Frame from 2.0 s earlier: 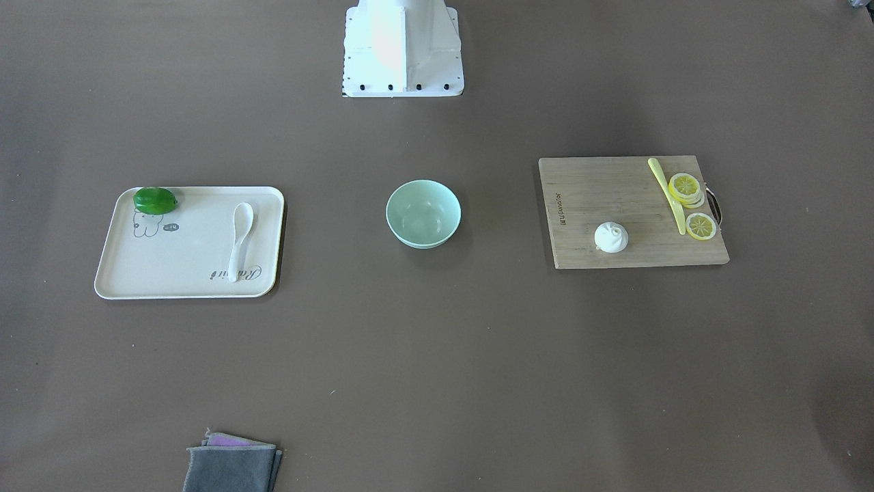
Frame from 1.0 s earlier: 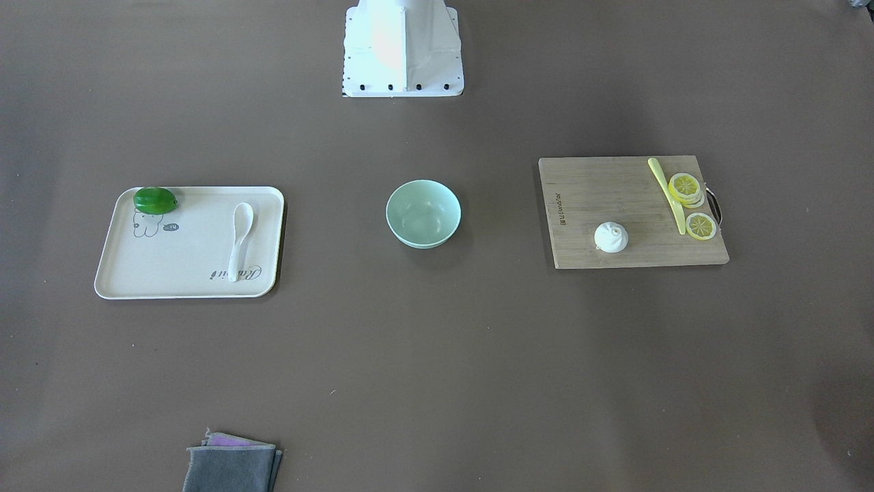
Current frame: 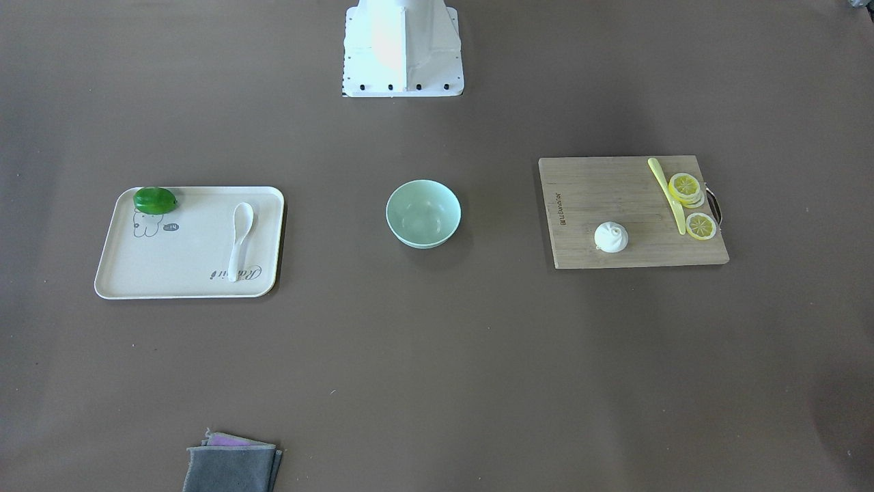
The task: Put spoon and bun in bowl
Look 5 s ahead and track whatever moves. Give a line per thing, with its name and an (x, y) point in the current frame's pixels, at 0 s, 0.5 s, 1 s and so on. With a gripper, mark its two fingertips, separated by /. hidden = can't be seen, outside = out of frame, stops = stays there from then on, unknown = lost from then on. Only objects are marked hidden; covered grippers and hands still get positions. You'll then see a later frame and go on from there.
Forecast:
robot's left gripper: outside outside outside outside/(868, 204) (829, 249)/(769, 232) (767, 261)/(712, 245) (745, 262)/(690, 244) (712, 260)/(660, 240) (708, 260)/(656, 240) stops
robot's right gripper: outside outside outside outside outside (55, 223)/outside (177, 240)/(122, 246) (237, 238)/(185, 242) (250, 241)/(201, 245) (252, 244)/(206, 248) (249, 249)/(213, 252)

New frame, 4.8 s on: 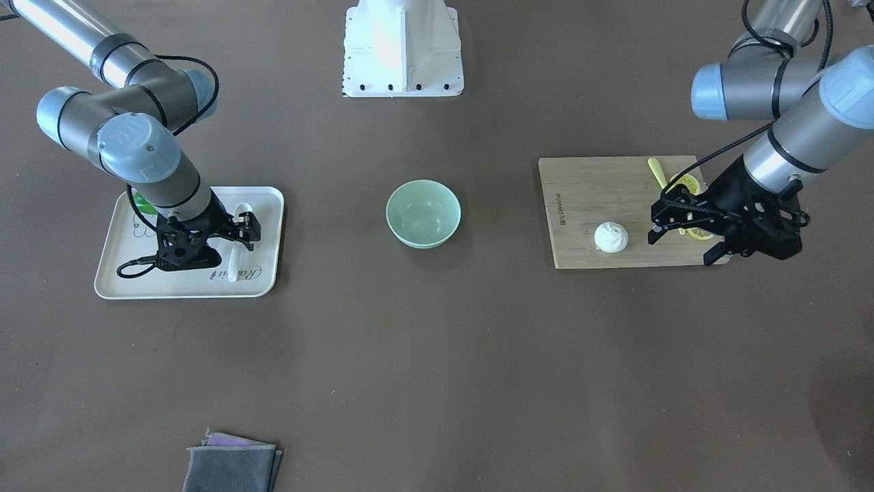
white ceramic spoon: (240, 238) (240, 238) (241, 238) (243, 235) (255, 227) (289, 216) (324, 205) (348, 199) (363, 199) (377, 198) (390, 208)
robot's left gripper: (703, 261)/(652, 241) (703, 261)/(651, 241) (703, 262)/(651, 242) (700, 264)/(649, 243) (690, 265)/(639, 244) (651, 259)/(604, 240) (650, 249)/(605, 231) (639, 244)/(597, 226) (615, 238)/(601, 231) (617, 231)/(612, 229) (617, 237)/(612, 235)
robot's right gripper: (251, 248)/(209, 252) (247, 249)/(221, 252) (250, 248)/(231, 250) (249, 248)/(240, 248) (257, 235)/(248, 236) (297, 223)/(288, 223) (339, 213)/(330, 213) (362, 208)/(353, 208) (377, 210)/(368, 210) (387, 208)/(378, 208) (411, 226)/(402, 226)

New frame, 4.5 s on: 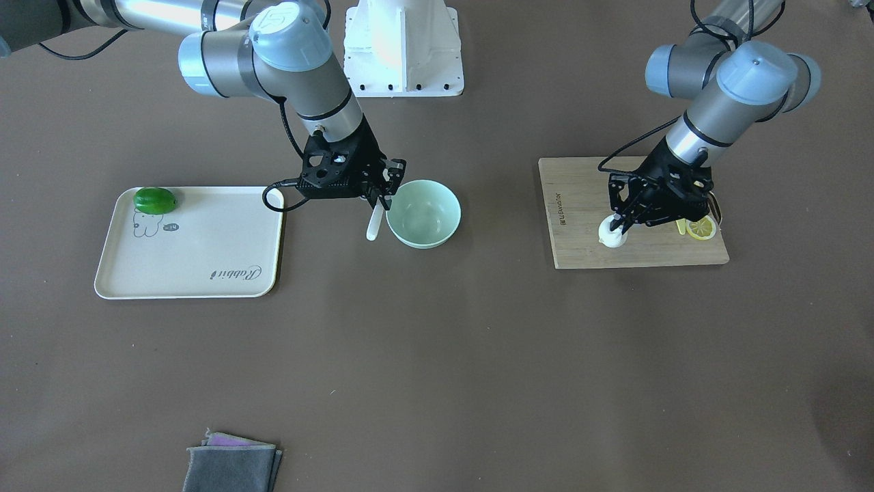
white ceramic spoon: (378, 198) (391, 208) (404, 218) (416, 228) stops
white steamed bun: (613, 232) (609, 235) (604, 238) (600, 240) (539, 220) (471, 197) (444, 198) (441, 213) (439, 222) stops
robot's left gripper: (618, 232)/(613, 229) (617, 237)/(612, 235) (614, 239)/(610, 237) (608, 240)/(604, 238) (547, 227)/(543, 225) (469, 193)/(465, 191) (426, 190)/(421, 187) (439, 198)/(404, 183) (463, 211)/(416, 193) (590, 223)/(530, 209) (823, 236)/(753, 223)
robot's right gripper: (389, 208)/(380, 208) (411, 228)/(403, 228) (418, 236)/(409, 236) (438, 227)/(405, 229) (417, 219)/(365, 221) (338, 226)/(281, 229) (285, 233)/(226, 241) (260, 229)/(201, 237) (194, 210)/(134, 217) (48, 206)/outside outside

